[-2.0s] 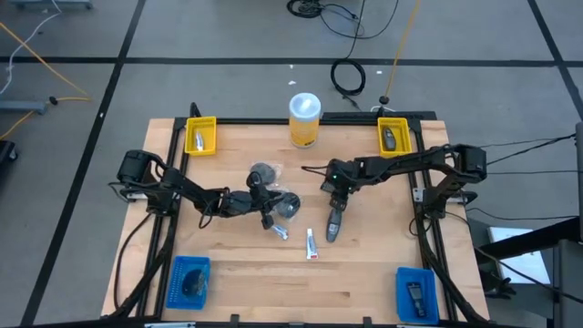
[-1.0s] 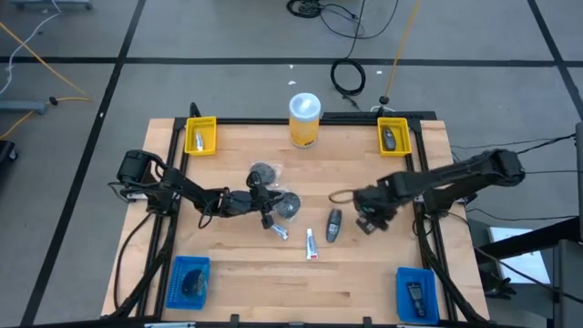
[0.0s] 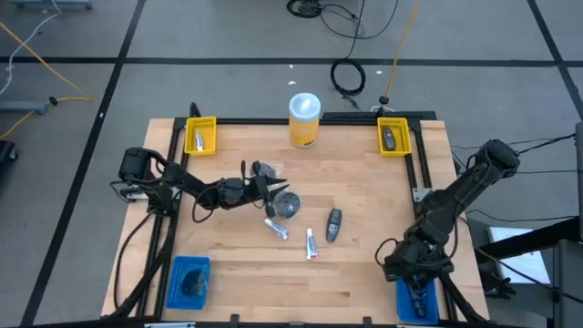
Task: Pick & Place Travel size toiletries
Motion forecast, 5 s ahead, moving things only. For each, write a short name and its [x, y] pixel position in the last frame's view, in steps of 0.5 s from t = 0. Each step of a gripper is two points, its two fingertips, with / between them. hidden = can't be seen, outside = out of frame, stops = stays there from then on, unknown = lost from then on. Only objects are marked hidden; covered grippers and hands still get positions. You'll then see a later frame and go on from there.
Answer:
dark grey toiletry tube: [415, 292] [407, 291] [406, 293] [404, 295] stops
robot's left gripper: [288, 180]/[289, 184] [288, 181]/[289, 186] [288, 181]/[289, 186] [288, 181]/[289, 186] [287, 184]/[288, 188] [285, 188]/[286, 192] [285, 192]/[286, 196] stops
robot's right gripper: [417, 291]/[424, 290] [410, 295]/[417, 293] [404, 302]/[418, 299] [367, 273]/[374, 273] [331, 230]/[335, 219] [334, 236]/[338, 218] [330, 224]/[336, 207] [325, 221]/[333, 206] [328, 221]/[335, 208] [337, 216]/[340, 207] [354, 160]/[362, 153]

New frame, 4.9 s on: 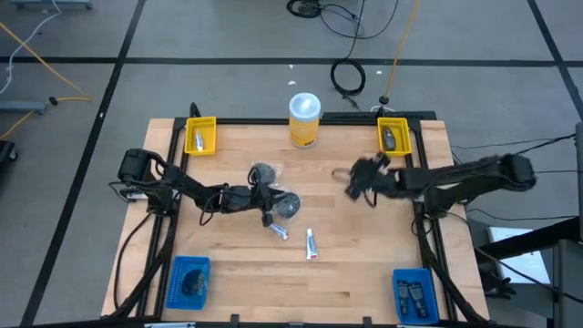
robot's left gripper: [285, 192]/[286, 196] [285, 192]/[286, 196] [285, 192]/[286, 196] [285, 192]/[286, 196] [285, 192]/[286, 196] [285, 192]/[286, 196] [286, 194]/[288, 198] [280, 231]/[278, 238] [279, 224]/[277, 236] [275, 225]/[275, 231] [243, 185]/[245, 189]
robot's right gripper: [349, 171]/[356, 163] [376, 121]/[386, 117] [384, 123]/[395, 120] [385, 121]/[396, 118] [346, 145]/[353, 138] [332, 200]/[334, 191] [326, 207]/[329, 198] [325, 202]/[327, 193] stops

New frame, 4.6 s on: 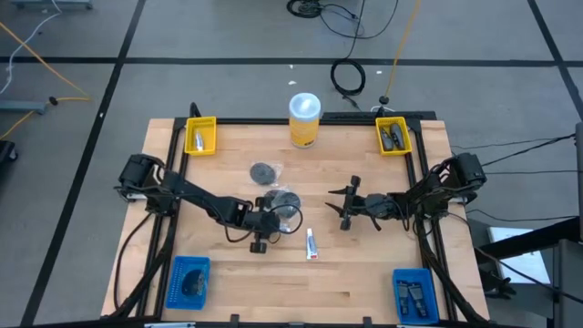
small toothpaste tube: [278, 227] hidden hidden hidden hidden [207, 139] hidden [207, 139] stops
plastic-wrapped black disc: [287, 205] [287, 205] [287, 205] [287, 205] [287, 205] [287, 205] [287, 205] [287, 204] [289, 201] [295, 198] [299, 203]
robot's left gripper: [275, 225]/[274, 230] [232, 175]/[235, 179] [197, 138]/[202, 140] [202, 135]/[207, 136] [204, 140]/[209, 141] [204, 138]/[215, 140] [262, 163]/[265, 172] [286, 206]/[282, 220] [285, 199]/[280, 211] [289, 199]/[289, 201] [298, 202]/[298, 203]

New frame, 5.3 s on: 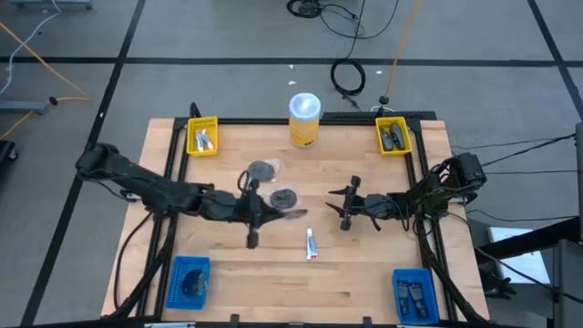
plastic-wrapped black disc: [293, 214] [255, 237] [216, 259] [191, 276] [191, 279] [191, 279] [187, 278] [183, 281] [180, 286] [181, 286] [190, 281]
robot's left gripper: [285, 214]/[285, 215] [225, 262]/[225, 262] [192, 268]/[192, 269] [190, 265]/[190, 265] [191, 276]/[191, 276] [194, 271]/[194, 272] [191, 265]/[195, 269] [180, 272]/[183, 274] [181, 278]/[181, 278] [172, 287]/[172, 287] [195, 275]/[195, 275]

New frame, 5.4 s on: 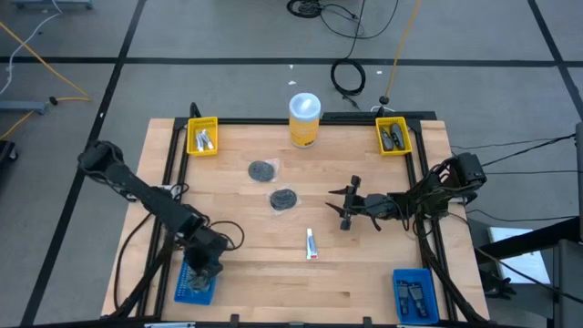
plastic-wrapped black disc: [199, 277] [200, 274] [200, 274] [200, 274] [200, 274] [200, 274] [200, 274] [200, 274] [200, 274] hidden [220, 272]
plastic-wrapped black disc: [283, 200] [283, 200] [283, 200] [290, 202] [291, 204] [271, 243] [244, 255] [217, 267] [198, 276] [216, 271] [229, 269]
blue plastic basket: [197, 278] [197, 278] [197, 278] [197, 278] [197, 278] [197, 278] [197, 278] [197, 278] [199, 277] [212, 272] [218, 272]
robot's left gripper: [200, 275]/[200, 276] [263, 215]/[263, 216] [269, 183]/[276, 191] [275, 192]/[282, 199] [284, 198]/[284, 199] [266, 232]/[266, 232] [194, 268]/[194, 268] [188, 269]/[188, 269] [198, 264]/[198, 264] [218, 248]/[217, 253] [226, 252]/[226, 263]

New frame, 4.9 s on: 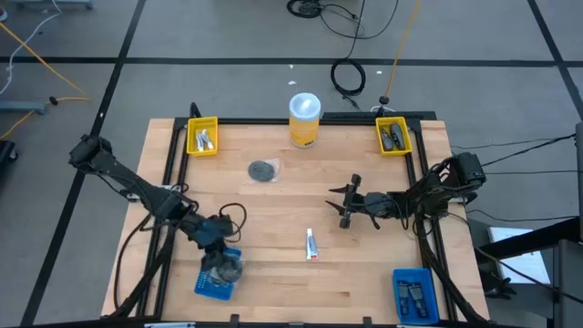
plastic-wrapped black disc: [229, 269] [229, 269] [224, 272] [225, 273] [225, 271] [226, 270] [229, 268] [224, 270] [217, 273] stops
robot's left gripper: [228, 252]/[229, 262] [240, 256]/[240, 258] [232, 274]/[232, 274] [231, 269]/[231, 269] [236, 259]/[235, 268] [237, 265]/[236, 269] [238, 262]/[238, 262] [217, 248]/[217, 248] [213, 255]/[216, 258] [220, 268]/[220, 268] [218, 273]/[219, 273]

